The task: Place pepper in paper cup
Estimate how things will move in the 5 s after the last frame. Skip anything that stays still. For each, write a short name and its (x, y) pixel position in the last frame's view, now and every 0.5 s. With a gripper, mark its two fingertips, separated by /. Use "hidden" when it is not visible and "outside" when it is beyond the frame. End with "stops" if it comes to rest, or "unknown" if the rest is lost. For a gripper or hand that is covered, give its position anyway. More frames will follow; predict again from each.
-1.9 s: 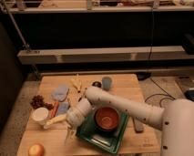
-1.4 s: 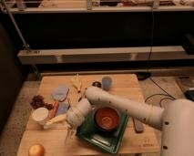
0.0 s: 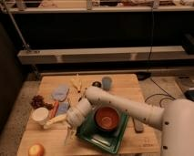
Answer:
robot's right gripper: (63, 143)/(45, 129) (63, 143)/(45, 129) (62, 136)/(40, 123) (62, 115)/(28, 109) (61, 107)/(26, 103) (63, 109)/(31, 102) (65, 112)/(35, 105) (67, 109)/(38, 102) (72, 92)/(46, 86) (75, 92)/(53, 83) (74, 93)/(54, 83)

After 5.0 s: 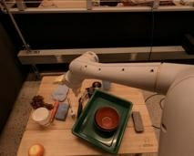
robot's right gripper: (74, 93)/(54, 83) (74, 91)/(53, 82) (73, 86)/(52, 78) (66, 95)/(44, 89) (59, 97)/(39, 94) (60, 100)/(45, 98) (59, 101)/(44, 100) (59, 103)/(44, 101) (59, 104)/(45, 102) (61, 105)/(47, 104) (59, 105)/(50, 104)

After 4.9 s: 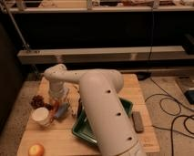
red chili pepper: (54, 111) (53, 111) (55, 106) (53, 98) (48, 96) (42, 99) (38, 103) (37, 105) (38, 106) stops
blue sponge: (61, 111) (63, 115) stops
robot's right gripper: (60, 105)/(49, 104) (54, 104)/(53, 103) (54, 100)/(53, 100) (55, 92)/(54, 91) (50, 87)/(49, 87) (42, 91)/(40, 91) (38, 93)/(37, 93) (37, 96)/(35, 96) stops

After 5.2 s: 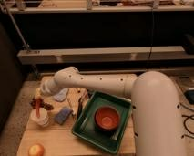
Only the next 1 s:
robot's right gripper: (37, 96)/(35, 96) (42, 96)/(29, 98) (46, 96)/(26, 99)

